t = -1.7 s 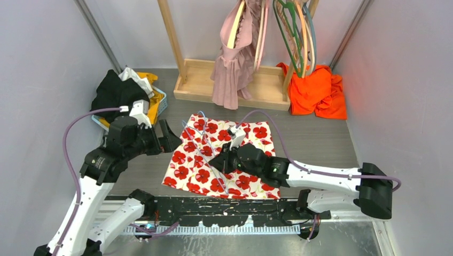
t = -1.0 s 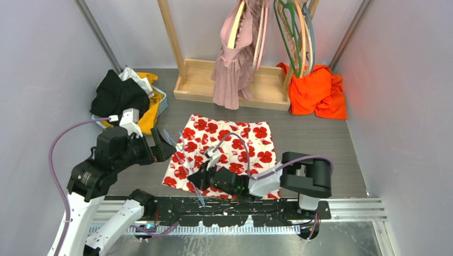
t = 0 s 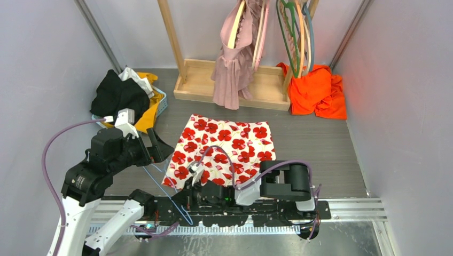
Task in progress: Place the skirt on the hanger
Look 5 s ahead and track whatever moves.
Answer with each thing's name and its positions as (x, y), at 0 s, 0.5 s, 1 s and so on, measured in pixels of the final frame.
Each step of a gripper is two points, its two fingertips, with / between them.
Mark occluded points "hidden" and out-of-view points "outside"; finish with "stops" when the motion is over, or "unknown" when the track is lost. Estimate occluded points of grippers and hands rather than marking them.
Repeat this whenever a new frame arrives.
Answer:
light blue wire hanger: (167, 187) (174, 181) (186, 169) (195, 160) (199, 153) (204, 148) (206, 146) (209, 145) (211, 143) (216, 142) (220, 141)
robot's left gripper: (154, 152)/(173, 148) (155, 151)/(174, 147) (157, 151)/(176, 147) (165, 155)/(183, 151) (167, 167)/(185, 162) (169, 177)/(186, 167) (170, 175)/(183, 166) (177, 155)/(181, 152) stops
robot's right gripper: (172, 198)/(173, 197) (181, 191)/(182, 190) (196, 182)/(197, 181) (196, 173)/(197, 173) (200, 167)/(201, 168) (202, 164)/(203, 164) (206, 162)/(207, 162) (207, 163)/(208, 163) (207, 161)/(207, 162) (217, 162)/(217, 162) (215, 154)/(216, 155)

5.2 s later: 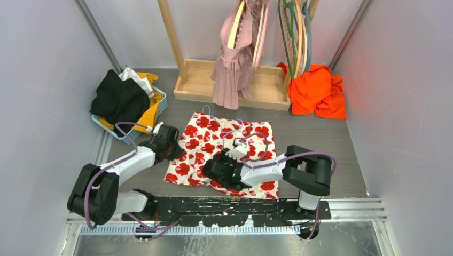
white skirt with red flowers: (224, 156) (224, 156) (223, 157) (223, 157) (227, 156) (221, 160) (197, 139) (198, 109) (209, 79) (220, 50) (221, 56)
light blue wire hanger: (222, 141) (231, 146) (237, 147) (239, 148) (235, 144) (217, 136) (197, 89) (199, 57) (208, 35) (217, 12) (218, 18)
pink dress on hanger: (235, 54) (235, 54) (235, 54) (235, 54) (235, 54) (235, 54) (235, 54) (236, 54) (238, 54) (239, 54) (244, 54)
robot's left gripper: (180, 154)/(182, 153) (180, 154)/(182, 153) (180, 155)/(182, 154) (180, 156)/(185, 153) (180, 162)/(187, 158) (172, 153)/(190, 146) (163, 153)/(182, 147) (158, 153)/(178, 146) (151, 154)/(172, 148) (152, 154)/(173, 147) (153, 152)/(173, 144)
robot's right gripper: (216, 156)/(216, 156) (225, 161)/(226, 162) (237, 165)/(238, 165) (235, 162)/(236, 162) (231, 155)/(232, 156) (225, 151)/(226, 150) (201, 114)/(202, 114) (190, 62)/(191, 62) (199, 33)/(200, 33) (214, 19)/(215, 19) (213, 31)/(218, 32)

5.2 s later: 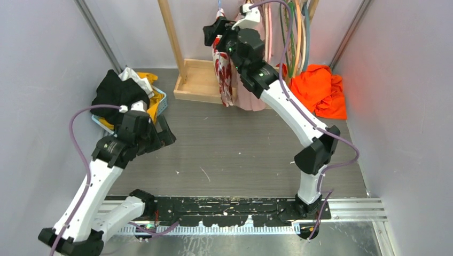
black garment: (119, 100) (119, 100) (119, 100) (119, 100) (119, 100) (118, 100) (118, 100) (127, 101) (163, 118) (179, 139) (208, 158)
pink dress on hanger: (249, 54) (244, 54) (245, 54) (246, 54) (240, 54) stops
robot's left gripper: (153, 146)/(174, 137) (134, 114)/(154, 102) (126, 104)/(140, 94) (135, 100)/(135, 100) (124, 104)/(140, 94) (123, 99)/(124, 98) (118, 100)/(119, 100) (124, 85)/(125, 85) (155, 95)/(155, 95) (165, 111)/(165, 111) (201, 131)/(201, 131)
robot's right gripper: (205, 28)/(223, 31) (247, 56)/(262, 51) (239, 103)/(253, 98) (243, 113)/(257, 107) (238, 117)/(252, 111) (236, 118)/(249, 113) (234, 120)/(246, 114) (236, 120)/(248, 115) (240, 124)/(252, 118) (243, 128)/(255, 123) (246, 128)/(261, 124)

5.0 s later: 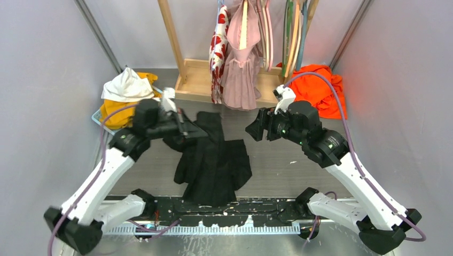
black garment: (210, 160) (219, 176) (218, 180) (217, 179) (216, 179) (217, 173) (215, 153) (203, 133) (185, 127) (198, 148) (200, 150)
robot's left gripper: (207, 134)/(207, 134) (224, 183)/(225, 183) (204, 215)/(206, 215) (196, 209)/(197, 209) (194, 204)/(195, 204) (192, 202)/(193, 203) (181, 174)/(182, 174) (167, 133)/(168, 132) (169, 109)/(170, 109) (204, 170)/(205, 171) (203, 158)/(218, 162)
robot's right gripper: (247, 128)/(262, 125) (250, 136)/(266, 134) (231, 152)/(243, 149) (198, 147)/(210, 141) (183, 166)/(195, 156) (201, 158)/(202, 158) (226, 110)/(227, 109) (206, 80)/(207, 79) (217, 95)/(218, 95) (243, 149)/(248, 149) (263, 91)/(273, 90)

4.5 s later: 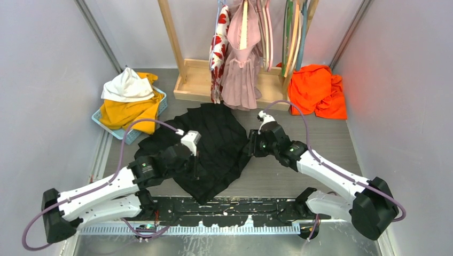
robot's left gripper: (205, 171)/(206, 171) (203, 158)/(218, 162) (197, 156)/(216, 160) stops
robot's right gripper: (243, 150)/(249, 149) (265, 88)/(275, 86) (288, 42)/(295, 43) (307, 36)/(314, 38) (291, 35)/(298, 37) (298, 32)/(306, 35) (304, 35)/(311, 37) (305, 40)/(312, 42) (312, 42)/(319, 44) (324, 41)/(328, 43) (318, 42)/(323, 44)

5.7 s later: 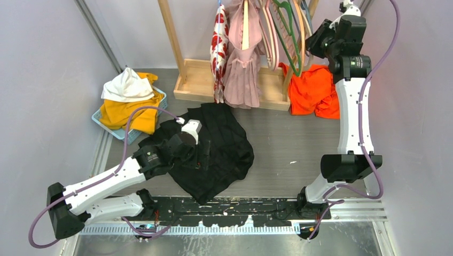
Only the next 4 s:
white skirt with red flowers: (219, 54) (219, 54) (219, 54) (219, 54) (219, 54) (214, 65) (207, 84) (208, 72) (214, 38)
light blue wire hanger: (219, 25) (219, 25) (219, 25) (219, 25) (219, 26) (213, 41) (203, 67) (199, 63) (198, 29)
beige hanger: (298, 31) (300, 31) (306, 34) (303, 61) (295, 86) (288, 108) (281, 128) (279, 121) (279, 100)
wooden clothes rack: (235, 48) (235, 48) (235, 48) (235, 48) (235, 48) (233, 52) (230, 58) (230, 60) (235, 53)
pink dress on hanger: (243, 54) (243, 54) (243, 54) (243, 54) (242, 55) (238, 70) (231, 94) (235, 90) (246, 59)
green plastic hanger: (287, 34) (286, 34) (283, 35) (286, 35) (285, 37) (284, 55) (283, 84) (283, 79) (285, 44)
robot's left gripper: (193, 156)/(212, 160) (192, 156)/(212, 159) (194, 157)/(213, 160) (195, 158)/(213, 161) (197, 159)/(215, 163) (201, 174)/(219, 180) (203, 181)/(222, 187) (216, 154)/(235, 162) (216, 96)/(235, 101)
robot's right gripper: (307, 42)/(311, 43) (307, 40)/(308, 41) (318, 44)/(320, 45) (311, 73)/(312, 74) (304, 104)/(306, 105) (293, 125)/(294, 126) (285, 147)/(286, 148) (285, 132)/(286, 133) (283, 110)/(285, 111)

